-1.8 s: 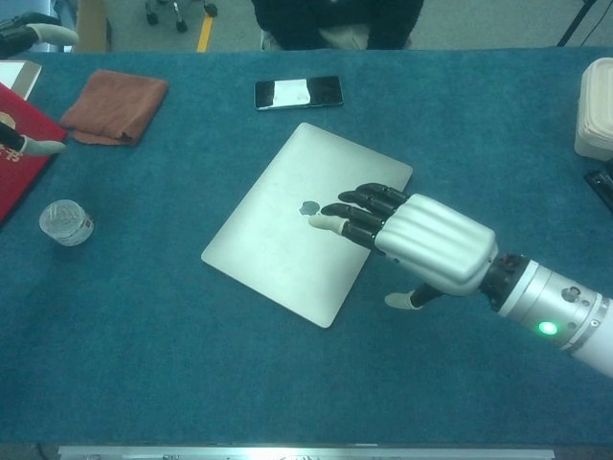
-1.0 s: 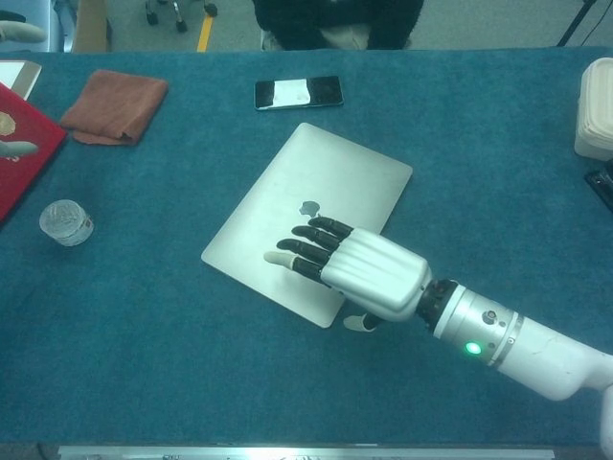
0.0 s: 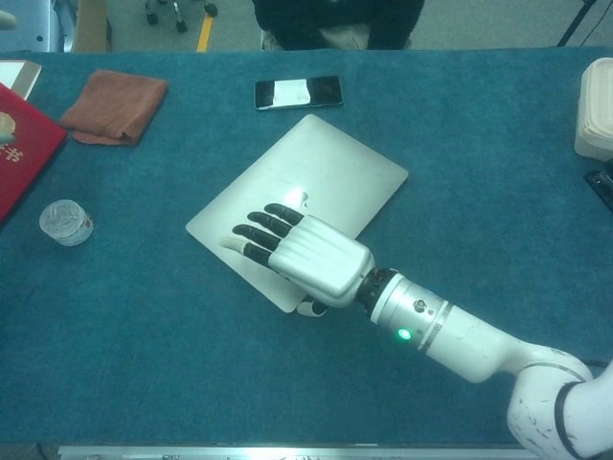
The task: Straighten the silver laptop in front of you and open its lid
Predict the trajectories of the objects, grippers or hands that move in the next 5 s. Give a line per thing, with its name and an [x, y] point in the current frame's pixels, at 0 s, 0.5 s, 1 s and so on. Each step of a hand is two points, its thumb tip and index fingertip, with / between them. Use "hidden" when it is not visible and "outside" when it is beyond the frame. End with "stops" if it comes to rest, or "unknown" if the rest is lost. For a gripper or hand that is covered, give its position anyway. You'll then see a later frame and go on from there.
silver laptop: [298, 209] [285, 195] stops
left robot hand: [12, 139]/[15, 22] [6, 131]/[1, 11] [9, 132]/[10, 15] [40, 146]/[54, 34] [33, 143]/[37, 34] [19, 135]/[15, 26] outside outside outside outside [8, 113]/[0, 5]
right robot hand: [298, 307]/[221, 241] [263, 287]/[189, 217] [259, 282]/[192, 195] [318, 225]/[270, 126] [304, 158]/[265, 102] [286, 122]/[246, 96] [270, 123]/[236, 101] [265, 132]/[235, 112] [266, 136]/[237, 117] [271, 135]/[242, 116] [277, 132]/[248, 112]

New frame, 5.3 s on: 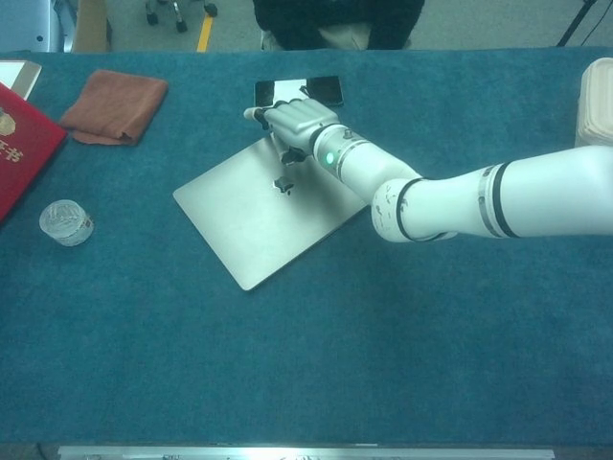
silver laptop: [284, 194] [285, 196] [290, 205] [291, 207] [291, 207] [293, 212] [301, 224] [307, 232] stops
left robot hand: outside outside outside outside outside outside outside outside [3, 195]/[17, 79] [33, 258]/[75, 145] [108, 306]/[165, 201]
right robot hand: [273, 133]/[245, 115] [274, 136]/[246, 117] [282, 146]/[251, 124] [303, 138]/[269, 116] [295, 141]/[265, 121] [294, 149]/[265, 129] [308, 158]/[279, 138] [329, 162]/[294, 139] [345, 139]/[307, 83] [384, 105]/[352, 27] [405, 86]/[376, 5]

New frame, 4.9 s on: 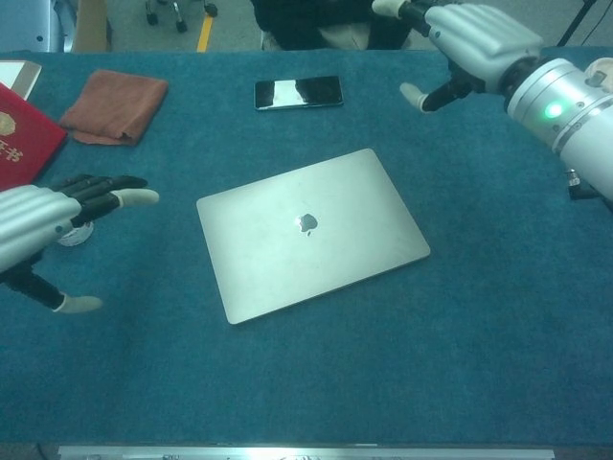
silver laptop: [307, 233] [307, 233] [307, 233] [307, 233] [307, 233] [307, 233] [307, 233] [303, 227] [299, 220] [297, 215] [297, 214]
left robot hand: [100, 304]/[157, 198] [161, 320]/[219, 221] [214, 333]/[273, 240] [235, 330]/[290, 242] [250, 325]/[297, 236] [256, 323]/[301, 235] [253, 323]/[298, 235] [235, 309]/[279, 224] [221, 292]/[265, 208] [214, 277]/[258, 194] [209, 268]/[252, 185]
right robot hand: [402, 87]/[374, 6] [420, 75]/[392, 3] [436, 65]/[409, 0] [444, 63]/[416, 0] [450, 61]/[424, 0] [455, 58]/[431, 0] [457, 58]/[433, 0] [452, 61]/[426, 0] [446, 59]/[420, 0] [444, 56]/[418, 0] [443, 54]/[418, 0]

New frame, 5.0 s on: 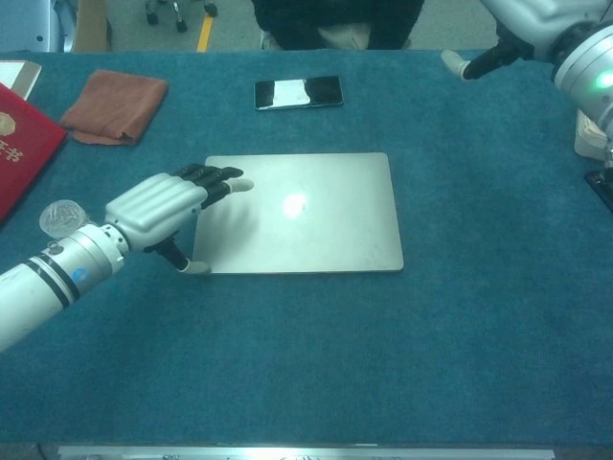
silver laptop: [297, 214] [297, 214] [297, 214] [297, 214] [297, 214] [297, 214] [297, 214] [297, 214] [296, 209] [293, 199] [290, 191]
left robot hand: [209, 268]/[252, 185] [159, 227]/[197, 130] [75, 190]/[93, 76] [25, 168]/[30, 44] outside outside outside outside outside outside outside
right robot hand: [443, 54]/[418, 0] [412, 82]/[378, 0] [402, 135]/[366, 49] [375, 196]/[333, 111] [330, 250]/[280, 175] [304, 273]/[252, 207] [294, 279]/[242, 219] [292, 278]/[241, 219] [288, 266]/[240, 214] [281, 247]/[233, 201] [276, 228]/[225, 181]

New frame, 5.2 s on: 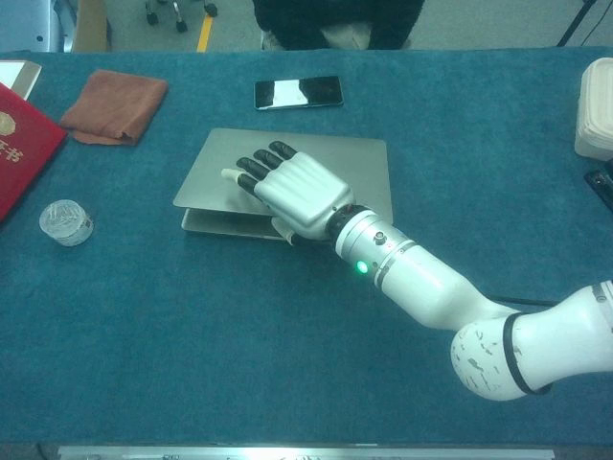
silver laptop: [289, 188] [289, 186] [289, 184] [291, 179] [295, 175] [295, 174] [295, 174] [299, 173] [300, 173] [300, 173] [300, 159]
left robot hand: outside [7, 310]/[57, 228] [40, 325]/[100, 236] [86, 335]/[153, 244] [110, 329]/[172, 243] [140, 314]/[194, 236] [162, 311]/[216, 238] [182, 307]/[233, 235] [191, 308]/[239, 238] stops
right robot hand: [274, 220]/[223, 172] [273, 212]/[222, 164] [272, 203]/[220, 155] [275, 190]/[225, 144] [285, 175]/[235, 128] [284, 170]/[235, 121] [284, 163]/[235, 114] [291, 158]/[244, 108] [296, 153]/[248, 103] [302, 136]/[257, 83] [312, 100]/[270, 42]

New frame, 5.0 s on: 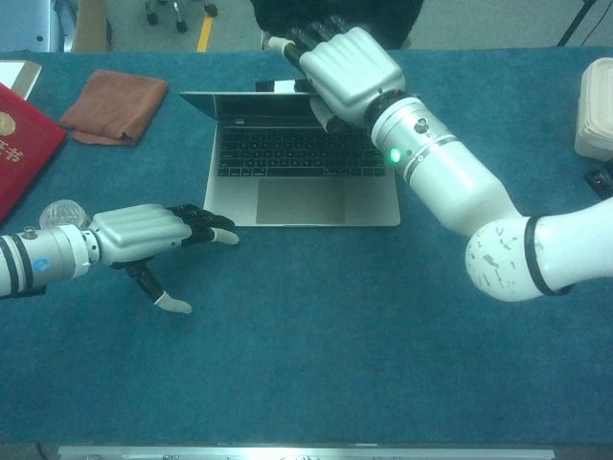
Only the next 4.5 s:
silver laptop: [300, 159] [300, 135] [301, 118] stops
left robot hand: [191, 310]/[238, 241] [190, 310]/[237, 241] [189, 310]/[236, 241] [189, 311]/[236, 241] [170, 282]/[216, 206] [80, 218]/[125, 128] outside outside outside outside
right robot hand: [312, 100]/[270, 42] [333, 51]/[294, 5] [362, 14]/[325, 0] [396, 0]/[358, 0] [379, 0]/[350, 0] [485, 11]/[458, 0] outside outside outside outside

